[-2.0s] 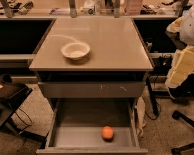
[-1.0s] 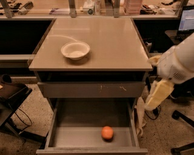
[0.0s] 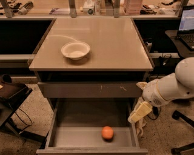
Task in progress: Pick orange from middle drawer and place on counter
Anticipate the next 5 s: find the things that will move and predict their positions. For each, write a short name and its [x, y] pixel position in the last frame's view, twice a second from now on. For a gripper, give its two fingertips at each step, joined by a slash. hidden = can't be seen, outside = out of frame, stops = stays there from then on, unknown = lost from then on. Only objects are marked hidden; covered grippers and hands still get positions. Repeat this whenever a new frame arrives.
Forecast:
robot gripper with yellow fingers: [130, 120]/[138, 84] [129, 116]/[141, 82] [129, 112]/[144, 80] [124, 114]/[139, 85] [122, 117]/[137, 90] [119, 121]/[133, 95] [116, 125]/[129, 100] [113, 128]/[125, 106] [110, 132]/[122, 112] [108, 133]/[119, 114] [106, 135]/[118, 116]

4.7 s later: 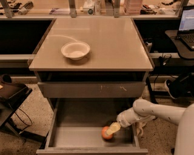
orange: [107, 133] [107, 133] [107, 133] [107, 133] [107, 133] [107, 133] [107, 133] [108, 131] [110, 129] [113, 128] [123, 122]
robot gripper with yellow fingers: [107, 133]/[118, 115] [106, 136]/[118, 117] [105, 138]/[117, 119] [104, 141]/[116, 121] [103, 143]/[115, 123] [102, 140]/[113, 123] [101, 139]/[111, 123] [102, 136]/[108, 125] [104, 134]/[108, 126] [107, 133]/[111, 124] [115, 127]/[119, 119]

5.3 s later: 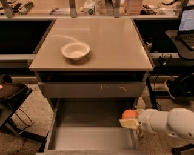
orange: [130, 117] [139, 102] [147, 87] [154, 75] [158, 67] [160, 42] [161, 34] [158, 28] [154, 24] [147, 24] [135, 24]
robot gripper with yellow fingers: [121, 122]/[125, 115] [128, 107]/[133, 100] [136, 91]/[141, 85] [142, 78]/[147, 73] [145, 71]/[149, 65] [146, 45]/[151, 42] [146, 37]/[151, 35] [144, 31]/[149, 29] [140, 26]/[145, 23] [135, 27]/[140, 24] [125, 28]/[129, 24]

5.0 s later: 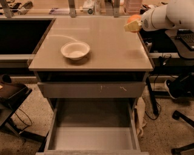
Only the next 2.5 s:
orange: [135, 24] [135, 22] [129, 30] [121, 40] [118, 44] [118, 44]
robot gripper with yellow fingers: [125, 28]/[129, 24] [126, 27]/[130, 23] [120, 34]/[123, 29] [112, 44]/[116, 39] [110, 47]/[113, 42] [110, 47]/[113, 42]

